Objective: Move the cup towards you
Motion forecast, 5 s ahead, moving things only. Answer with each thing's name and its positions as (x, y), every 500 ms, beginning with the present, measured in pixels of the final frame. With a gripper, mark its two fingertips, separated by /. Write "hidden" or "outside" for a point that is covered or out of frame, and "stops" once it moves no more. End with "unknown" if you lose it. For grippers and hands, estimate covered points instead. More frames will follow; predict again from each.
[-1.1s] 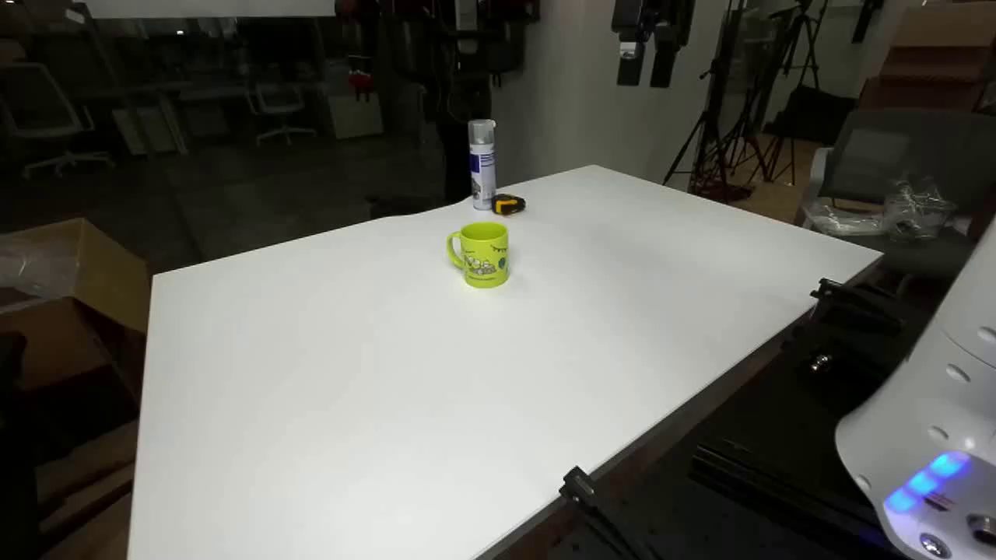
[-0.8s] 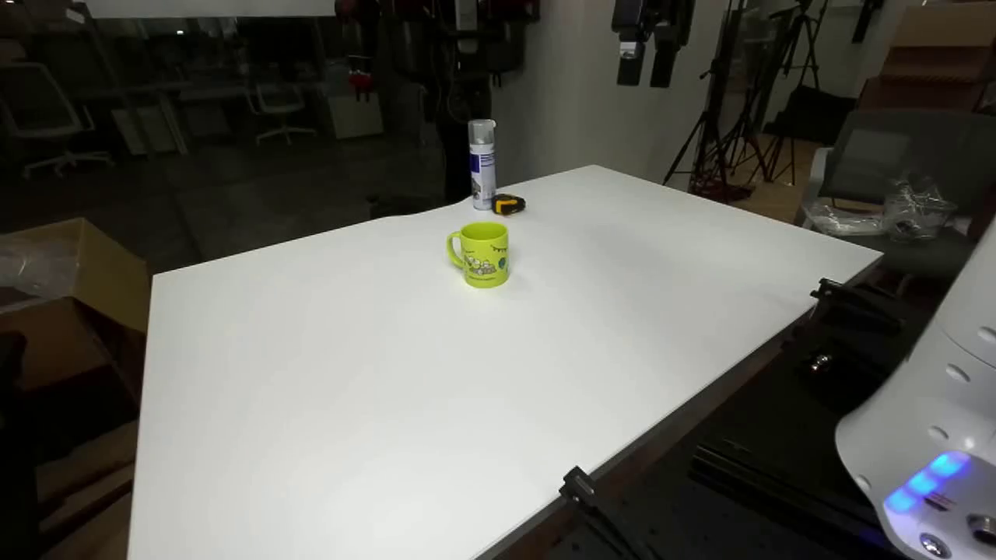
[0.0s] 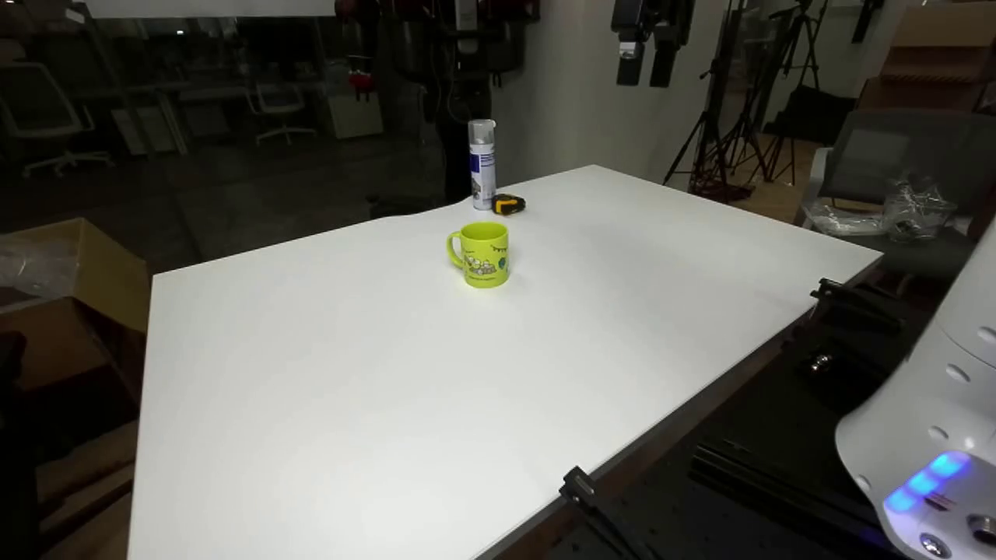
gripper: (655, 87)/(626, 87) (633, 91)/(594, 96) (602, 139)/(564, 148) (600, 140)/(564, 150) (565, 177)/(534, 189) (538, 202)/(514, 217) (524, 203)/(502, 220) (513, 218)/(492, 236) (504, 231)/(493, 243) (491, 237)/(489, 239) (491, 237)/(489, 239)

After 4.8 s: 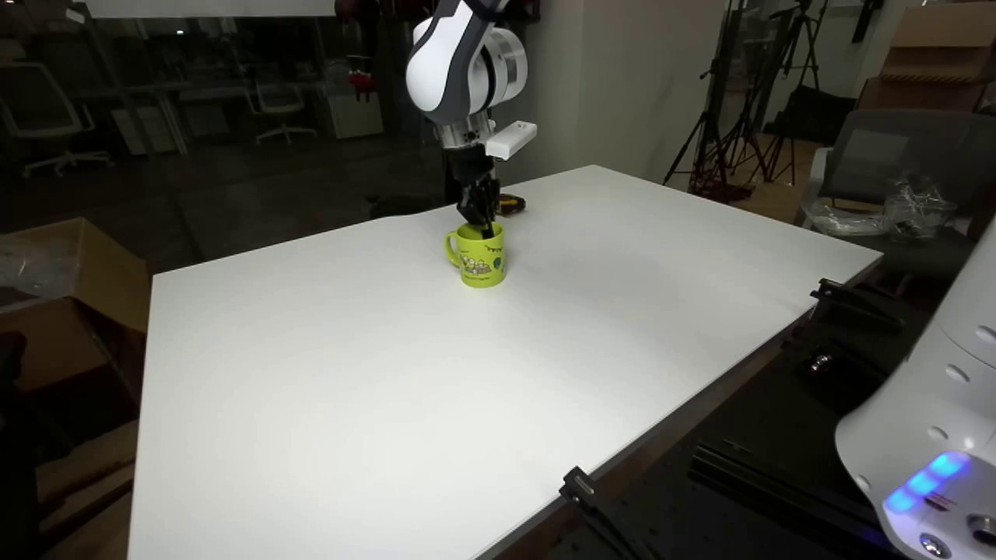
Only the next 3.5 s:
lime green mug: (478, 255) (474, 256) (465, 277) (487, 296) (506, 313) (512, 315) (517, 317) (521, 319)
gripper: (491, 236)/(489, 239) (489, 238)/(487, 240) (480, 256)/(478, 259) (508, 283)/(504, 286) (532, 294)/(525, 298) (567, 306)/(536, 321) (584, 279)/(540, 302) (559, 232)/(512, 256)

